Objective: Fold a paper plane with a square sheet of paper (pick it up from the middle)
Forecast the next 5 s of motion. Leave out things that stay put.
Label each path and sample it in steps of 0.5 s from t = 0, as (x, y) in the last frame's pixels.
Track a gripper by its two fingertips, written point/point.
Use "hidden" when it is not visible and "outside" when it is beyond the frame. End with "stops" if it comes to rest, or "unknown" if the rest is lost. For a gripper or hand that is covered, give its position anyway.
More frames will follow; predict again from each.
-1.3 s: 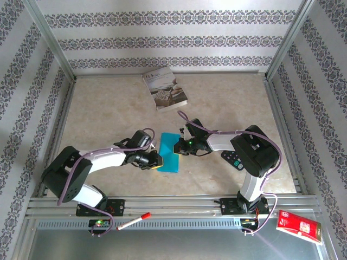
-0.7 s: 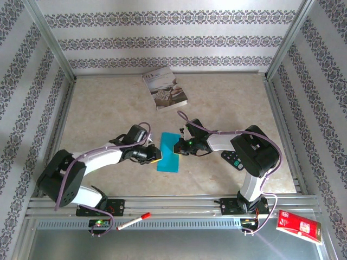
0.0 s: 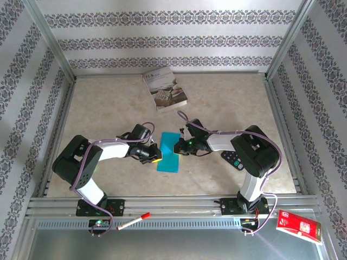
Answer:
robot's right gripper: (175, 153)/(175, 153) (176, 152)/(176, 152) (171, 145)/(171, 146) (161, 149)/(161, 149) (160, 150)/(160, 150) (161, 147)/(161, 147) (163, 140)/(163, 140) (164, 136)/(164, 136) (165, 132)/(165, 132) (175, 121)/(175, 121) (163, 137)/(163, 137)

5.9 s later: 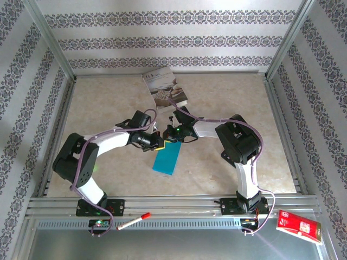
robot's left gripper: (164, 147)/(164, 147) (162, 150)/(162, 150) (159, 157)/(159, 157) (156, 166)/(156, 166) (151, 172)/(152, 172) (153, 154)/(158, 152) (165, 146)/(166, 146) (165, 154)/(165, 154) (166, 157)/(166, 156) (166, 161)/(166, 161) (166, 161)/(166, 161)
robot's right gripper: (164, 139)/(164, 139) (164, 139)/(164, 139) (164, 140)/(164, 140) (164, 140)/(164, 140) (163, 139)/(163, 139) (167, 137)/(167, 137) (183, 148)/(187, 149) (179, 152)/(184, 153) (181, 169)/(187, 170) (177, 170)/(182, 172) (176, 171)/(182, 173)

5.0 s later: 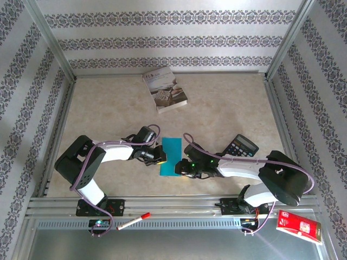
robot's left gripper: (166, 161)/(166, 161) (166, 161)/(166, 161) (166, 161)/(166, 161) (166, 161)/(166, 161) (166, 161)/(166, 161) (166, 161)/(166, 161) (166, 161)/(166, 161) (169, 158)/(178, 161) (171, 167)/(180, 178) (177, 168)/(179, 171) (178, 169)/(178, 169)
robot's right gripper: (176, 171)/(182, 173) (177, 172)/(183, 174) (177, 172)/(182, 173) (176, 172)/(181, 173) (174, 171)/(178, 172) (173, 163)/(179, 165) (176, 152)/(177, 152) (180, 154)/(180, 154) stops

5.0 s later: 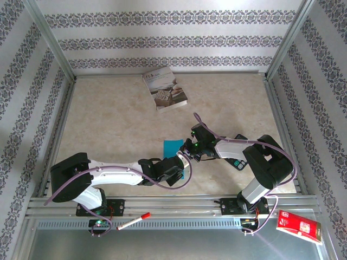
blue sheet of paper: (174, 159) (174, 158) (174, 156) (173, 154) stops
robot's left gripper: (178, 169)/(178, 169) (175, 166)/(175, 166) (177, 163)/(177, 163) (174, 160)/(174, 160) (172, 157)/(172, 157) (170, 154)/(170, 154) (171, 155)/(171, 155) stops
robot's right gripper: (179, 154)/(179, 154) (184, 144)/(188, 147) (176, 143)/(178, 144) stops

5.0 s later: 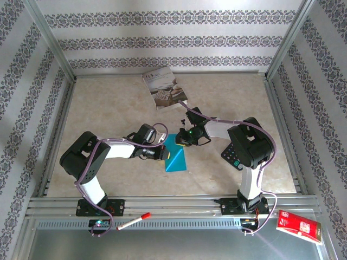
robot's right gripper: (177, 143)/(178, 144) (176, 143)/(178, 143) (178, 138)/(181, 139) (181, 151)/(184, 152) (176, 138)/(178, 138) (176, 139)/(178, 139) (177, 139)/(178, 139) (177, 139)/(178, 139) (178, 136)/(181, 137) (176, 163)/(176, 164) (164, 166)/(165, 166)

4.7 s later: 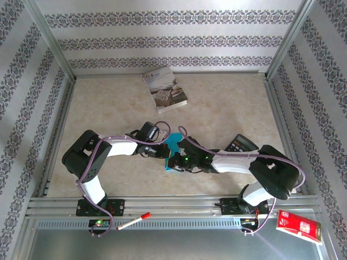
robot's right gripper: (168, 165)/(169, 166) (163, 164)/(164, 164) (165, 165)/(166, 165) (167, 167)/(167, 167) (167, 168)/(167, 168) (166, 169)/(166, 169) (166, 170)/(166, 170) (166, 175)/(166, 175) (167, 165)/(167, 165) (168, 164)/(168, 164) (170, 162)/(170, 162)

